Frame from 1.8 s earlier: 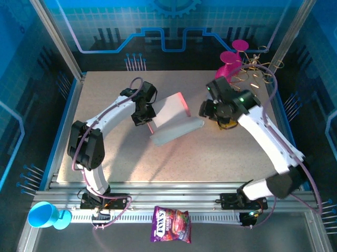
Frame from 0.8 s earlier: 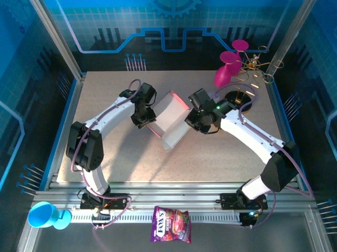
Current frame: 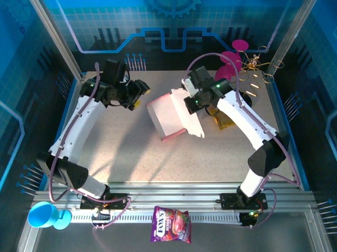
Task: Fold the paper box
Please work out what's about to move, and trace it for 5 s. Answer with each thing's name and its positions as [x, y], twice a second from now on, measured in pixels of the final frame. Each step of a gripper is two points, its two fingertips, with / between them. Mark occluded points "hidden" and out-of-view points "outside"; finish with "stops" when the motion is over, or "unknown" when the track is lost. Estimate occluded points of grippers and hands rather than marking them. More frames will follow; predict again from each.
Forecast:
pink paper box: [175, 113] [170, 113] [169, 114] [171, 118] [174, 122] [175, 125] [170, 121] stops
robot's left gripper: [140, 102]/[148, 92] [162, 96]/[163, 84] [167, 100]/[167, 91] [170, 99]/[170, 98] [170, 109]/[170, 103] [170, 116]/[169, 106] [151, 123]/[149, 108] [153, 105]/[152, 94] [157, 110]/[157, 98] [157, 113]/[157, 101] [159, 113]/[160, 107]
robot's right gripper: [190, 106]/[190, 106] [184, 105]/[184, 105] [182, 106]/[183, 106] [183, 109]/[184, 109] [183, 111]/[183, 111] [182, 115]/[183, 114] [180, 110]/[180, 109] [177, 110]/[177, 109] [175, 110]/[175, 110] stops

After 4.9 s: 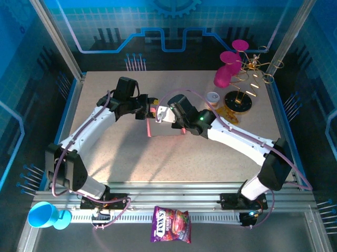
robot's left gripper: [159, 113]/[159, 106] [160, 116]/[161, 109] [161, 113]/[161, 113] [157, 110]/[157, 109] [160, 109]/[161, 108] stops
robot's right gripper: [174, 112]/[174, 111] [173, 112]/[173, 112] [172, 113]/[172, 112] [180, 96]/[194, 85] [198, 101]/[211, 104] [191, 109]/[199, 113] [190, 114]/[197, 118] [193, 114]/[201, 118] [191, 110]/[199, 114] [189, 114]/[196, 118] [187, 115]/[192, 119]

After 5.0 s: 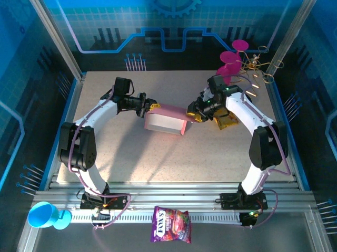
pink paper box: [168, 119] [167, 120] [166, 121] [166, 122] [166, 124] stops
robot's left gripper: [160, 108]/[161, 108] [158, 110]/[158, 109] [154, 121]/[155, 115] [146, 127]/[152, 117] [143, 130]/[149, 122] [146, 130]/[149, 126] [147, 131]/[149, 129] [147, 132]/[148, 131] [146, 134]/[147, 134] [144, 133]/[149, 129] [144, 130]/[150, 125]
robot's right gripper: [187, 115]/[192, 119] [188, 112]/[189, 114] [183, 113]/[184, 114] [182, 116]/[183, 117] [182, 118]/[183, 119] [182, 120]/[183, 120] [183, 122]/[186, 123] [187, 123]/[194, 125] [185, 122]/[194, 124] [182, 121]/[192, 123] [182, 122]/[190, 124]

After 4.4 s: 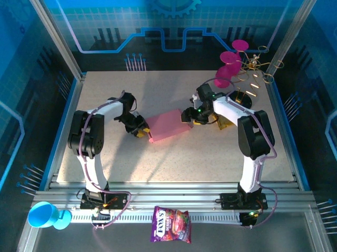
robot's left gripper: [144, 135]/[148, 132] [143, 130]/[150, 125] [149, 130]/[152, 127] [150, 129]/[151, 128] [149, 130]/[149, 130] [147, 132]/[147, 132] [145, 135]/[145, 135] [144, 135]/[144, 135] stops
robot's right gripper: [183, 122]/[193, 123] [182, 122]/[190, 124] [183, 124]/[189, 124] [182, 124]/[189, 125] [184, 116]/[193, 118] [179, 121]/[188, 124] [175, 123]/[182, 126] [176, 124]/[184, 126] [174, 122]/[181, 125] stops

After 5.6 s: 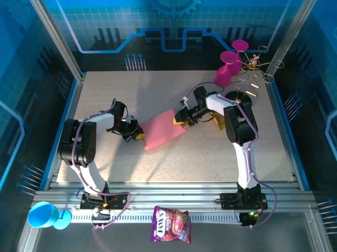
pink paper box: [161, 129] [160, 130] [163, 119] [163, 116] [162, 114] [161, 116] [161, 124] [157, 132] [153, 137] stops
robot's left gripper: [144, 138]/[144, 138] [138, 132]/[145, 125] [132, 118]/[138, 107] [139, 118]/[142, 103] [146, 117]/[146, 103] [151, 117]/[151, 110] [151, 124]/[151, 119] [145, 142]/[145, 137] [142, 145]/[142, 140] stops
robot's right gripper: [173, 124]/[178, 126] [173, 124]/[175, 126] [180, 118]/[181, 122] [179, 112]/[180, 116] [178, 113]/[179, 117] [178, 115]/[179, 119] [180, 110]/[185, 121] [185, 117]/[189, 116] [180, 129]/[185, 125] [177, 126]/[180, 122] [178, 125]/[178, 124]

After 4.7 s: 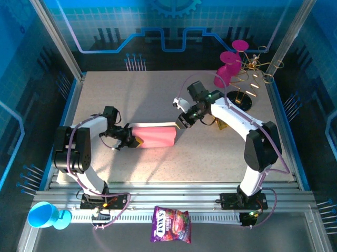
robot's left gripper: [142, 144]/[142, 139] [142, 143]/[142, 139] [142, 144]/[142, 140] [142, 144]/[142, 140] [142, 144]/[142, 140] [142, 144]/[142, 140] [142, 144]/[142, 140] [143, 145]/[142, 141] [137, 146]/[134, 133] [117, 137]/[120, 125] [118, 131]/[126, 129]

